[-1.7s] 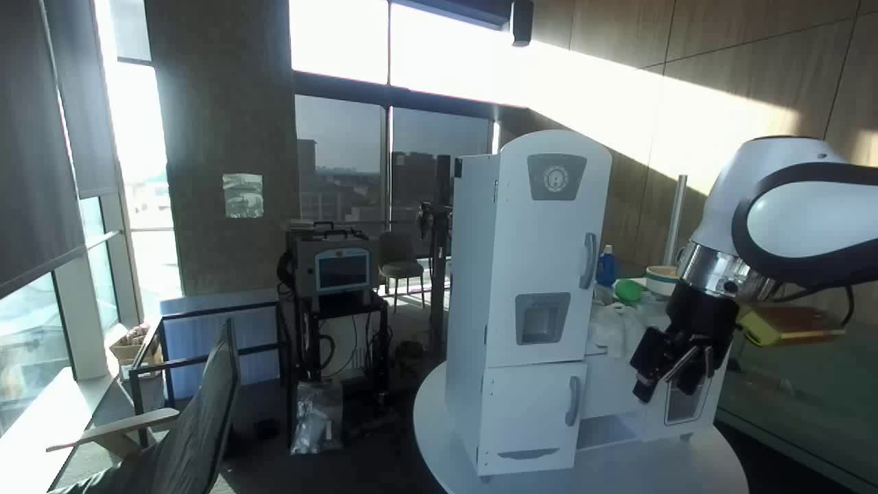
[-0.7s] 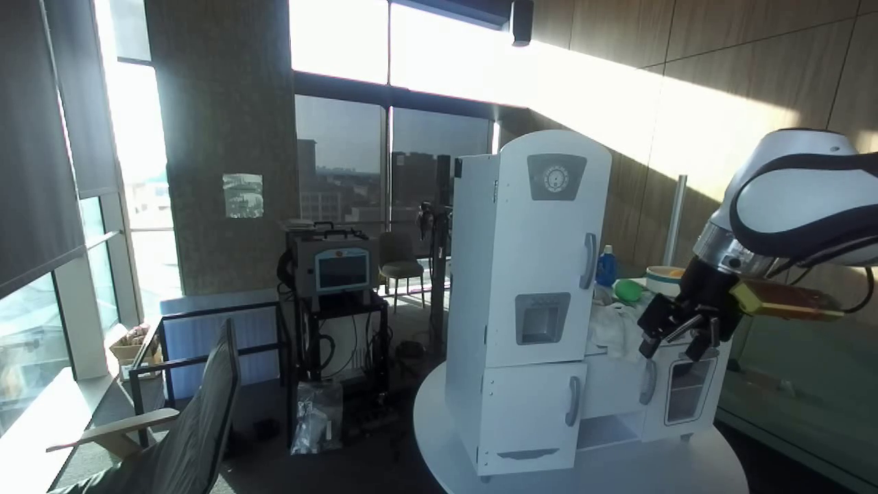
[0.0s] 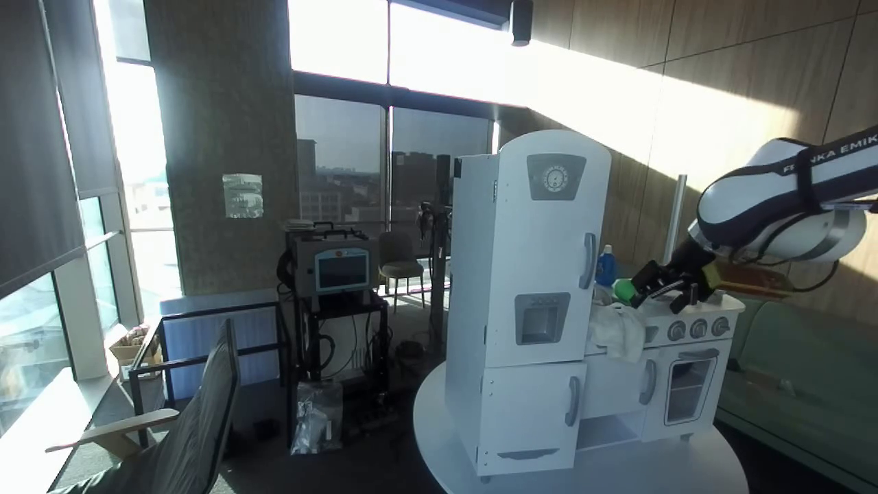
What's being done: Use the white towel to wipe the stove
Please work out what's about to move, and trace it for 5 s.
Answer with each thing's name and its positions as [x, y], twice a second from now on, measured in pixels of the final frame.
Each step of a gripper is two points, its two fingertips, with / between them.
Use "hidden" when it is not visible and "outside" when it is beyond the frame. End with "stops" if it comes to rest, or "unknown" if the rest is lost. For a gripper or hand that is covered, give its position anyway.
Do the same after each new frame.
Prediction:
white towel: [617, 329] [617, 329] [617, 329] [617, 329] [617, 329] [617, 329] [619, 328] [620, 323] [646, 320] [682, 352] [719, 390]
gripper: [671, 310]/[635, 306] [661, 297]/[627, 295] [642, 296]/[617, 291] [645, 308]/[622, 303] [632, 308]/[609, 305] [631, 310]/[616, 309] [622, 308]/[619, 308] [625, 300]/[622, 300] [654, 280]/[650, 280] [702, 283]/[697, 283] [726, 320]/[721, 319]

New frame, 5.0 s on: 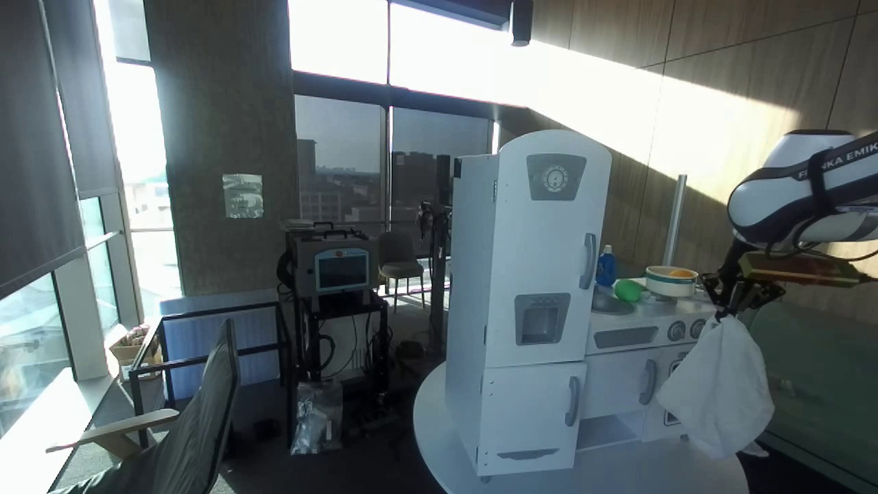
white towel: [719, 390] [698, 393] [682, 390] [666, 386] [672, 393] [680, 400] [693, 392] [692, 396] [679, 406] [675, 394] [658, 371]
gripper: [726, 320]/[721, 319] [715, 336]/[711, 335] [703, 341]/[699, 339] [680, 331]/[677, 329] [685, 346]/[682, 344] [688, 354]/[685, 351] [707, 333]/[705, 331] [702, 346]/[700, 344] [683, 363]/[680, 360] [676, 345]/[673, 343] [656, 321]/[653, 318]

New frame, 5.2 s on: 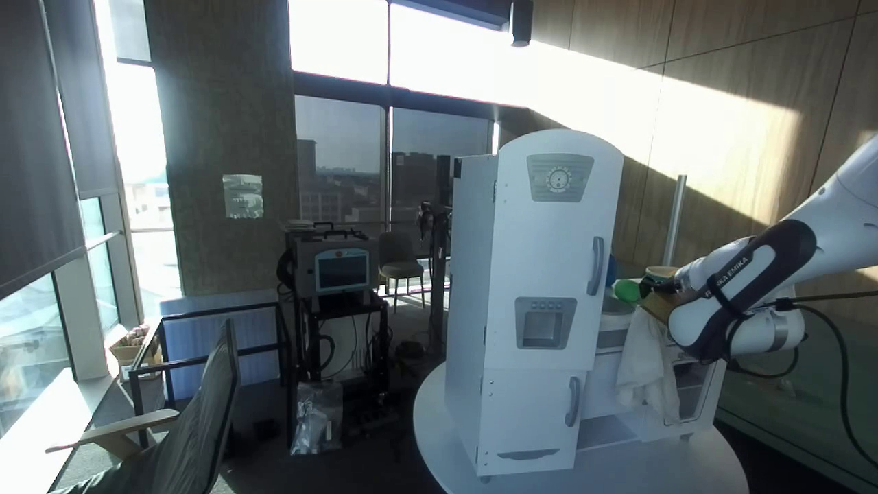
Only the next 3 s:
white towel: [648, 364] [641, 360] [634, 357] [635, 358] [645, 340] [625, 286] [613, 254]
gripper: [646, 308]/[643, 306] [638, 283]/[635, 281] [636, 305]/[633, 303] [636, 310]/[633, 308] [647, 279]/[644, 277] [643, 219]/[640, 218] [613, 212]/[611, 210]

